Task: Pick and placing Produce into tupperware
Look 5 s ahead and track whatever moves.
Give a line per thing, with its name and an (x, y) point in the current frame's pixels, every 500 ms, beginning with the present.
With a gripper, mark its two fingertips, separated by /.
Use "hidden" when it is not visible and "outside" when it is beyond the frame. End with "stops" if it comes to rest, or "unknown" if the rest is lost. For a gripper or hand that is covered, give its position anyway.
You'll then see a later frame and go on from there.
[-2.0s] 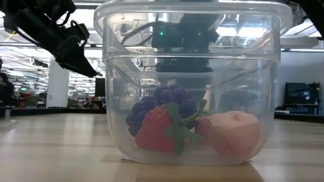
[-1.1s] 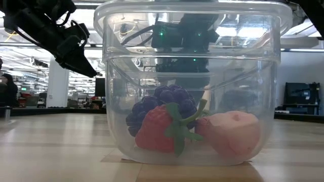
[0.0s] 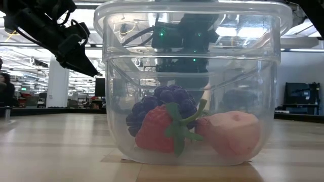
red toy strawberry: hidden hidden (172, 84) (166, 60) (169, 44) (179, 37) (179, 40) (177, 46) (175, 52) (190, 111) (193, 125)
robot's left gripper: (95, 75)/(97, 73) (95, 75)/(97, 73) (97, 73)/(100, 71) (98, 72)/(101, 69) (101, 69)/(105, 62) (104, 65)/(108, 55) (104, 60)/(108, 47) (101, 56)/(106, 43) stops
robot's right gripper: (185, 125)/(185, 124) (184, 121)/(184, 121) (171, 89)/(173, 92) (166, 58)/(168, 64) (168, 47)/(168, 57) (177, 40)/(172, 53) (191, 16)/(179, 35) (184, 8)/(170, 28) (179, 55)/(168, 70) (180, 54)/(166, 73) (181, 0)/(169, 24)

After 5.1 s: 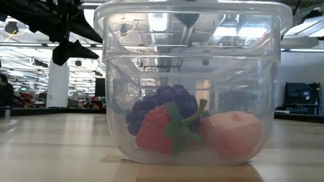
robot's left gripper: (99, 56)/(104, 43) (103, 50)/(102, 43) (115, 58)/(109, 56) (137, 76)/(144, 65) (134, 93)/(148, 86) (136, 100)/(151, 93) (137, 112)/(153, 107) (140, 111)/(156, 107) (139, 115)/(154, 111) (139, 125)/(153, 121) (138, 125)/(151, 122)
robot's right gripper: outside/(169, 15) (193, 25)/(191, 29) (201, 48)/(205, 50) (220, 60)/(224, 61) (223, 58)/(226, 59) (224, 53)/(226, 54) (222, 52)/(224, 53) (220, 51)/(222, 52) stops

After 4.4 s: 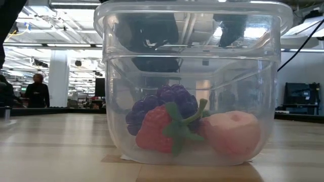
red toy strawberry: (193, 125) (193, 125) (193, 125) (193, 125) (193, 125) (193, 125) (193, 125) (193, 125) (193, 125) (193, 125) (182, 122)
dark toy berry: hidden hidden hidden hidden (153, 87) (147, 66) (138, 39) (143, 34) (150, 37) (158, 51) (180, 96)
long-stemmed toy strawberry: (164, 129) (164, 129) (164, 129) (164, 129) (164, 129) (164, 129) (164, 129) (164, 129) (164, 129) (166, 129) (177, 127)
robot's left gripper: (139, 125)/(153, 121) (138, 125)/(152, 122) (139, 125)/(148, 123) (141, 122)/(150, 120) (152, 93)/(160, 88) (158, 60)/(163, 52) (164, 39)/(164, 26) (173, 25)/(171, 6) (177, 36)/(173, 14) (182, 44)/(179, 19) (175, 58)/(170, 28)

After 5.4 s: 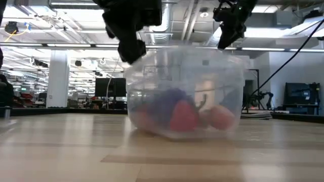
long-stemmed toy strawberry: (185, 117) (191, 120) stops
robot's left gripper: (141, 71)/(136, 57) (161, 45)/(157, 28) (178, 71)/(172, 50) (174, 46)/(172, 33) (134, 65)/(134, 65) (131, 81)/(127, 79) (132, 85)/(129, 85) (137, 89)/(134, 89) (137, 97)/(134, 97) (137, 97)/(134, 97) (136, 100)/(134, 99)
robot's right gripper: (219, 50)/(221, 51) (218, 50)/(220, 51) (217, 50)/(219, 51) (218, 50)/(220, 52) (218, 50)/(220, 51) (216, 48)/(217, 49) (207, 38)/(208, 41) (206, 38)/(208, 40) (207, 38)/(208, 40) (207, 38)/(207, 40) (205, 37)/(205, 39)

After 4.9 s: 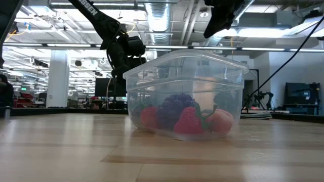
robot's left gripper: (137, 97)/(135, 97) (137, 114)/(134, 114) (147, 107)/(144, 107) (152, 104)/(146, 107) (155, 104)/(146, 109) (156, 104)/(146, 109) (158, 113)/(149, 116) (154, 113)/(145, 115) (160, 111)/(151, 114) (161, 111)/(153, 114) (160, 111)/(154, 113)

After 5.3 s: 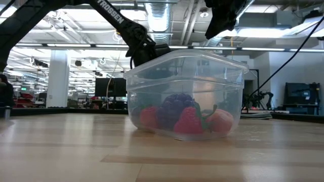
small red toy fruit: hidden hidden hidden hidden hidden hidden hidden hidden hidden (155, 62) (155, 53)
robot's left gripper: (159, 111)/(153, 113) (159, 111)/(153, 113) (158, 111)/(153, 113) (156, 112)/(151, 113) (155, 112)/(151, 113) (153, 113)/(148, 113) (151, 117)/(148, 117) (155, 106)/(153, 106) (155, 82)/(152, 80) (156, 62)/(151, 57) (164, 56)/(158, 50)
robot's right gripper: (206, 37)/(208, 40) (206, 37)/(208, 40) (206, 37)/(208, 40) (206, 37)/(208, 40) (206, 37)/(207, 39) (206, 37)/(208, 39) (206, 37)/(208, 39) (207, 37)/(208, 40) (208, 38)/(209, 40) (211, 42)/(212, 44) (216, 48)/(217, 49)

